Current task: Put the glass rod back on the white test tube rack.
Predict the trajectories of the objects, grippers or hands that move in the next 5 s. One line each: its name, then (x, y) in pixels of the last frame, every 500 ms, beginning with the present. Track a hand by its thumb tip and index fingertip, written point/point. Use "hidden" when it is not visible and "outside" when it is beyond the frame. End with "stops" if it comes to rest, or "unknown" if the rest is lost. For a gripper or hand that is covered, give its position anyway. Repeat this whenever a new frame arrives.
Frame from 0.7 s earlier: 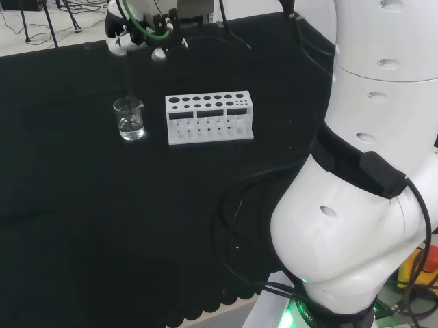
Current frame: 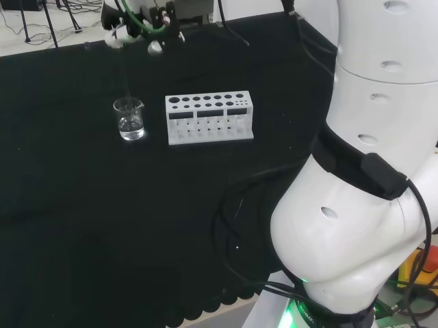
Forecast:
clear glass rod: (125, 71) (143, 57) (162, 43) (189, 37) (209, 39) (214, 43) (215, 49) (217, 54) (217, 64) (215, 75) (215, 81)
five-fingered robot hand: (116, 40)/(120, 44) (136, 23)/(140, 26) (156, 7)/(160, 8) (183, 0)/(188, 1) (205, 1)/(209, 3) (210, 5)/(214, 8) (211, 12)/(216, 15) (213, 20)/(217, 22) (212, 30)/(216, 33) (210, 40)/(214, 44) (209, 46)/(213, 49)

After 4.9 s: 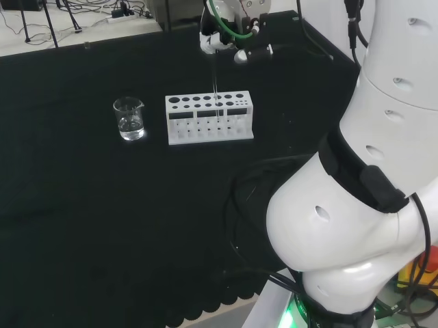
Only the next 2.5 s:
clear glass rod: (215, 81) (216, 83) (217, 86) (218, 88) (217, 89) (214, 90)
five-fingered robot hand: (209, 46)/(213, 49) (211, 49)/(215, 52) (213, 53)/(217, 55) (214, 53)/(218, 58) (211, 43)/(220, 56) (210, 34)/(222, 47)

